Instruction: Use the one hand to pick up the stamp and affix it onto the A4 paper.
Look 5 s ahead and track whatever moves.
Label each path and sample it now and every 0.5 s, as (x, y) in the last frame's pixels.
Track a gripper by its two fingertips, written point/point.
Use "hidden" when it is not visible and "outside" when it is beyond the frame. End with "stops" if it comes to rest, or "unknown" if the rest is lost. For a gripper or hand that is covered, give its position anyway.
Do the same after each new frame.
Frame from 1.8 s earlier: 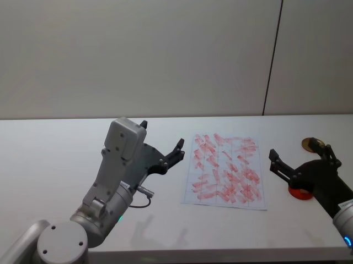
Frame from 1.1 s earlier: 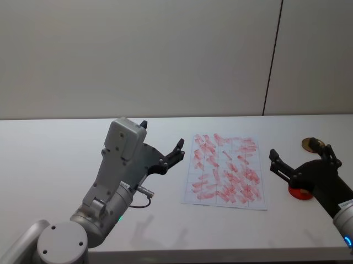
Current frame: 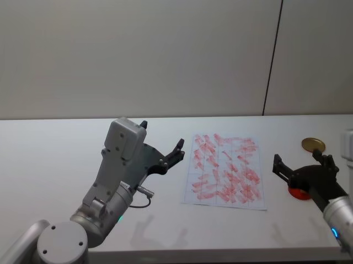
small wooden stamp: (305, 183) (305, 183) (305, 183) (305, 183) (305, 183) (305, 183) (305, 184) (305, 185) (304, 185) (299, 167) (290, 154)
robot's right gripper: (275, 159)/(311, 153) (282, 161)/(317, 159) (289, 160)/(324, 161) (288, 162)/(321, 164) (283, 167)/(314, 168) (285, 170)/(312, 171) (292, 175)/(305, 176) (297, 178)/(304, 179) (298, 182)/(305, 182) (298, 170)/(306, 170) (287, 145)/(294, 146)

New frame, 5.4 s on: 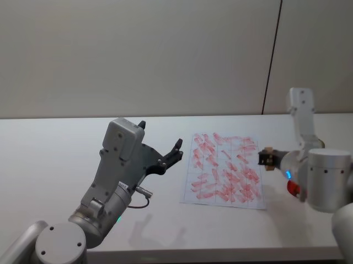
small wooden stamp: (269, 159) (254, 177) (244, 186) (239, 188) (239, 188) (240, 181) (239, 164) (254, 157) (273, 157) (297, 167) (300, 177)
robot's right gripper: (265, 153)/(273, 153) (245, 174)/(252, 174) (236, 182)/(243, 182) (230, 185)/(237, 184) (232, 188)/(239, 188) (234, 186)/(241, 186) (232, 166)/(239, 166) (241, 151)/(249, 151) (269, 155)/(277, 155) (289, 166)/(297, 166) (293, 176)/(300, 176)

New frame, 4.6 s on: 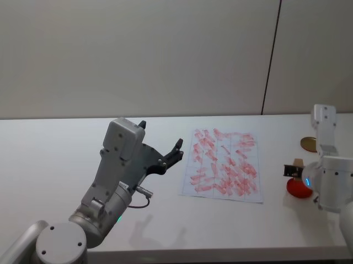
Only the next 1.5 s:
small wooden stamp: (298, 170) (301, 178) (300, 183) (301, 183)
robot's right gripper: (291, 168)/(299, 169) (293, 177)/(300, 177) (288, 176)/(305, 177) (285, 162)/(317, 164)

